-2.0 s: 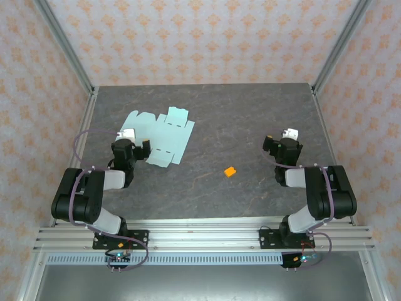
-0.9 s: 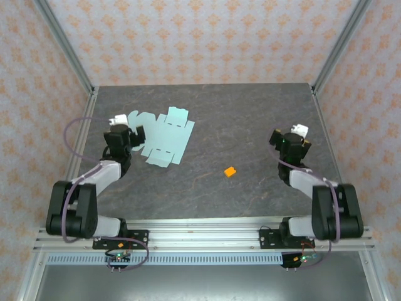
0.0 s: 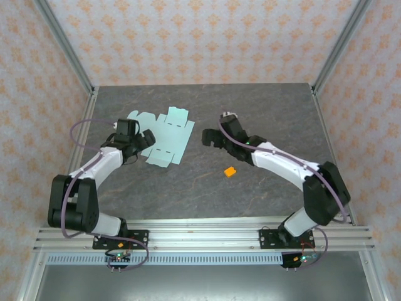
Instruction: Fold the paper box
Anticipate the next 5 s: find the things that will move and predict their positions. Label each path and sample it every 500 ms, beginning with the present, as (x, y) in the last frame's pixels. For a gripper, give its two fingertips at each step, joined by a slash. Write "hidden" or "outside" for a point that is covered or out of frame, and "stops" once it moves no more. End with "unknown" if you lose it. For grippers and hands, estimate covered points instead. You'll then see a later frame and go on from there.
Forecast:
light blue flat paper box: (160, 136) (160, 136) (167, 138) (171, 139) (172, 140) (172, 140) (171, 139) (171, 139) (171, 137) (173, 134) (177, 130)
robot's left gripper: (131, 147)/(149, 138) (138, 147)/(155, 140) (153, 155)/(169, 148) (186, 156)/(201, 151) (130, 145)/(144, 135) (130, 148)/(143, 138) (130, 148)/(143, 138) (131, 148)/(143, 138) (131, 148)/(143, 138) (132, 148)/(144, 138) (142, 152)/(154, 142)
robot's right gripper: (207, 134)/(229, 136) (192, 143)/(211, 144) (195, 146)/(213, 147) (219, 138)/(236, 143) (201, 139)/(216, 142) (194, 136)/(206, 140) (191, 134)/(201, 139) (193, 133)/(201, 137) (193, 130)/(201, 134) (192, 126)/(199, 129) (192, 116)/(198, 119)

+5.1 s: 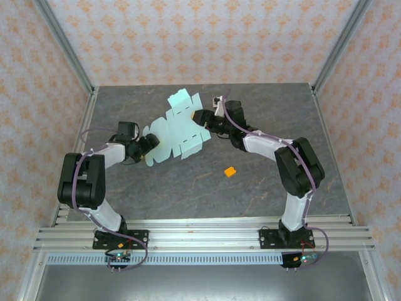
light blue flat paper box: (178, 129) (180, 130) (184, 133) (204, 127) (211, 126) (212, 128) (210, 132) (208, 135) (207, 135) stops
robot's left gripper: (145, 153)/(157, 143) (147, 155)/(159, 145) (147, 157)/(159, 147) (150, 125)/(164, 121) (175, 99)/(186, 108) (191, 110)/(193, 114) (190, 119)/(190, 119) (189, 121)/(190, 121) (189, 119)/(189, 119) (190, 116)/(190, 117) (191, 114)/(192, 114)
robot's right gripper: (192, 116)/(198, 119) (199, 115)/(203, 116) (203, 119)/(203, 119) (224, 111)/(224, 111) (229, 110)/(229, 110) (229, 112)/(229, 112) (229, 115)/(230, 114) (230, 119)/(231, 117) (230, 117)/(230, 117) (229, 113)/(229, 113) (229, 111)/(229, 111)

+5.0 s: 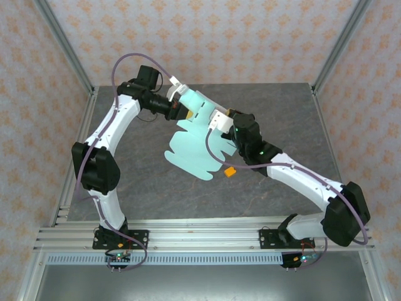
light blue flat paper box: (204, 136) (204, 136) (204, 137) (205, 140) (206, 141) (206, 142) (205, 144) (202, 143) (202, 142) (200, 142) (197, 144)
robot's left gripper: (192, 114)/(192, 114) (191, 114)/(191, 114) (182, 106)/(186, 108) (161, 122)/(170, 120) (198, 141)/(200, 140) (205, 139)/(206, 139) stops
robot's right gripper: (229, 111)/(229, 111) (229, 110)/(229, 110) (234, 118)/(234, 118) (230, 125)/(230, 125) (230, 126)/(230, 126) (231, 128)/(231, 128) (230, 129)/(230, 129) (223, 129)/(223, 129) (224, 128)/(224, 128) (218, 129)/(218, 129) (212, 130)/(212, 130)

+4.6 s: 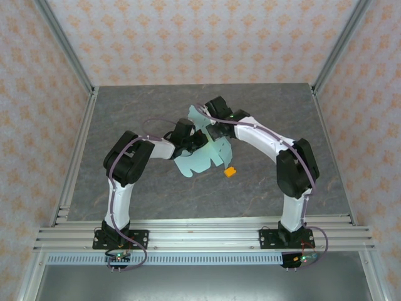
light blue flat paper box: (200, 142) (197, 145) (195, 145) (195, 145) (195, 145) (196, 144) (198, 145) (200, 144) (202, 137) (206, 136) (207, 141)
robot's left gripper: (207, 140)/(207, 140) (206, 140)/(207, 139) (195, 143)/(199, 140) (191, 148)/(193, 146) (193, 147)/(194, 147) (194, 146)/(194, 145) (189, 146)/(191, 143) (172, 136)/(178, 133) (164, 129)/(174, 129) (174, 131)/(184, 135) (184, 131)/(191, 135)
robot's right gripper: (217, 129)/(217, 129) (213, 129)/(213, 129) (212, 126)/(212, 126) (211, 124)/(211, 124) (209, 126)/(209, 126) (208, 127)/(208, 127) (209, 125)/(209, 125) (214, 121)/(214, 121) (222, 112)/(222, 112) (224, 120)/(224, 120) (224, 123)/(224, 123)

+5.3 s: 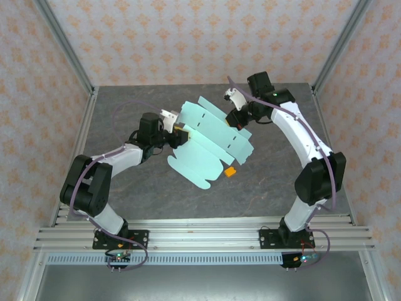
light blue flat paper box: (208, 141) (208, 141) (207, 141) (209, 143) (210, 145) (208, 145) (207, 144) (205, 146) stops
robot's left gripper: (186, 131)/(190, 133) (188, 132)/(191, 133) (190, 133)/(191, 134) (194, 136)/(195, 137) (199, 140)/(201, 141) (195, 136)/(200, 139) (189, 120)/(196, 124) (192, 109)/(198, 114) (195, 107)/(200, 113) (191, 103)/(197, 109) (194, 108)/(198, 113)
robot's right gripper: (226, 122)/(226, 122) (227, 120)/(227, 120) (226, 119)/(226, 119) (226, 120)/(226, 120) (225, 124)/(225, 124) (226, 126)/(226, 126) (222, 123)/(222, 123) (220, 125)/(220, 125) stops

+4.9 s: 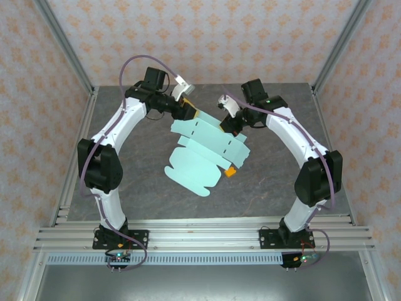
robot's left gripper: (194, 108)/(198, 113) (195, 111)/(198, 115) (199, 112)/(202, 116) (202, 111)/(206, 115) (193, 105)/(198, 111) (156, 111)/(163, 114) (177, 125)/(182, 128) (173, 125)/(179, 128) (144, 123)/(153, 122) (164, 144)/(168, 143) (195, 164)/(195, 164)
robot's right gripper: (220, 127)/(220, 127) (220, 124)/(220, 124) (219, 123)/(219, 123) (218, 122)/(218, 122) (221, 127)/(221, 127) (223, 125)/(223, 125) (222, 124)/(222, 124) (218, 124)/(218, 124) (208, 127)/(208, 127) stops

